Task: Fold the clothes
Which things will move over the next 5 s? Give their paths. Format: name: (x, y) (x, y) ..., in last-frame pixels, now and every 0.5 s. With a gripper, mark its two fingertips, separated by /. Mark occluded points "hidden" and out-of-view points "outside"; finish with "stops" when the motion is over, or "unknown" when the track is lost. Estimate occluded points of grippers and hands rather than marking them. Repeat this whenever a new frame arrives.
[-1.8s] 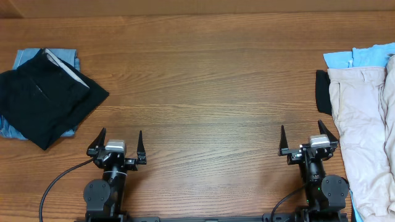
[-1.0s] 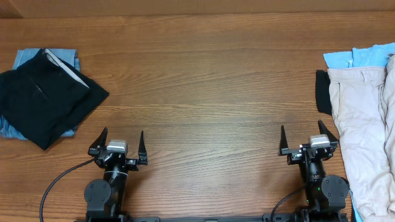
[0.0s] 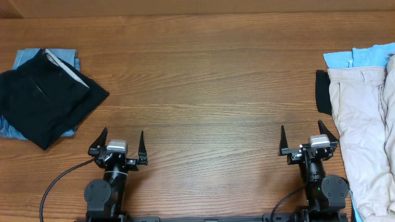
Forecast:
robot's right gripper: (282, 126)/(317, 121) (282, 126)/(317, 121) (282, 126)/(317, 121) (282, 126)/(317, 121) (282, 126)/(317, 121) (282, 126)/(317, 121) (282, 126)/(317, 121) (282, 126)/(317, 121) (286, 124)/(323, 119) (306, 88)/(349, 85) (303, 49)/(338, 51)

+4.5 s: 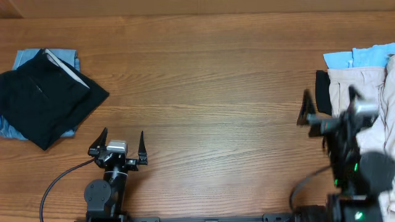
beige shorts: (374, 136) (374, 136) (374, 136) (374, 136) (374, 136) (374, 136) (376, 127) (338, 115) (251, 105) (222, 108) (220, 108)
robot's right gripper: (306, 88)/(349, 85) (303, 49)/(338, 51) (332, 61)/(355, 65) (323, 72)/(340, 73) (332, 71)/(336, 72) (333, 70)/(346, 72) (353, 60)/(354, 60) (308, 24)/(308, 24) (151, 74)/(151, 74) (123, 91)/(138, 80) (285, 53)/(307, 62)

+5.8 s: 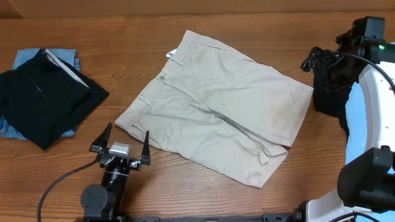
beige shorts: (220, 108) (220, 108) (220, 108) (213, 104) (201, 99) (189, 93) stops
robot's left gripper: (111, 124)/(146, 130) (114, 50)/(149, 60) (158, 41)/(172, 46) (164, 61)/(178, 67) (163, 62)/(169, 64) (115, 69)/(134, 63) (114, 40)/(143, 31) stops
robot's right gripper: (301, 67)/(328, 81) (301, 68)/(328, 82) (301, 68)/(328, 82) (301, 68)/(328, 82) (301, 68)/(328, 82) (301, 68)/(328, 82) (302, 65)/(329, 79) (276, 94)/(294, 102) (265, 114)/(276, 121) (254, 115)/(264, 123) (253, 113)/(261, 120)

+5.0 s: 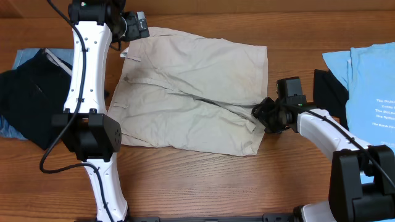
beige shorts: (189, 93) (189, 93) (190, 92) (192, 92) (194, 91) (194, 91) (194, 91) (197, 93) stops
robot's right gripper: (253, 113)/(261, 120) (252, 113)/(262, 122) (256, 112)/(256, 113) (272, 102)/(272, 102) (272, 121)/(281, 126) (257, 138)/(267, 141) (258, 140)/(259, 140) (275, 146)/(275, 146) (274, 109)/(276, 110) (254, 97)/(254, 97) (260, 79)/(261, 79)

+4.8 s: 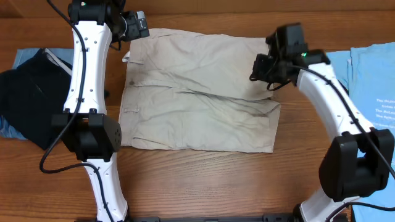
robot's left gripper: (114, 40)/(143, 31) (114, 48)/(143, 40) (118, 68)/(152, 63) (111, 116)/(146, 109) (120, 129)/(149, 120) (120, 128)/(150, 118) (120, 128)/(150, 119) (120, 132)/(148, 119) (122, 154)/(141, 135) (130, 144)/(131, 144) (132, 153)/(133, 153)
robot's right gripper: (255, 74)/(255, 74) (275, 88)/(275, 88) (283, 106)/(283, 106) (277, 128)/(281, 130) (263, 142)/(281, 152) (258, 142)/(272, 152) (259, 146)/(272, 157) (265, 149)/(266, 149) (265, 147)/(266, 147) (266, 145)/(266, 145) (275, 133)/(275, 134)

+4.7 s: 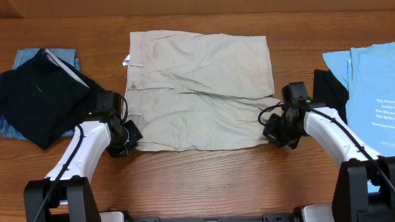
beige shorts: (199, 92) (197, 88) (195, 83) (194, 80) (193, 78) (191, 78) (191, 78) (191, 77) stops
robot's left gripper: (134, 146)/(134, 146) (129, 158)/(129, 158) (121, 119)/(121, 119) (114, 67)/(114, 67) (121, 67)/(121, 67) (112, 42)/(138, 33) (171, 62)/(171, 62) (172, 66)/(172, 66) (156, 49)/(159, 49) (151, 42)/(151, 42) (152, 47)/(152, 47)
robot's right gripper: (268, 140)/(269, 141) (280, 136)/(281, 136) (284, 95)/(284, 95) (279, 52)/(279, 53) (263, 45)/(264, 45) (235, 34)/(258, 39) (228, 56)/(228, 56) (226, 71)/(226, 71) (229, 75)/(229, 75) (222, 71)/(223, 71) (201, 56)/(201, 56)

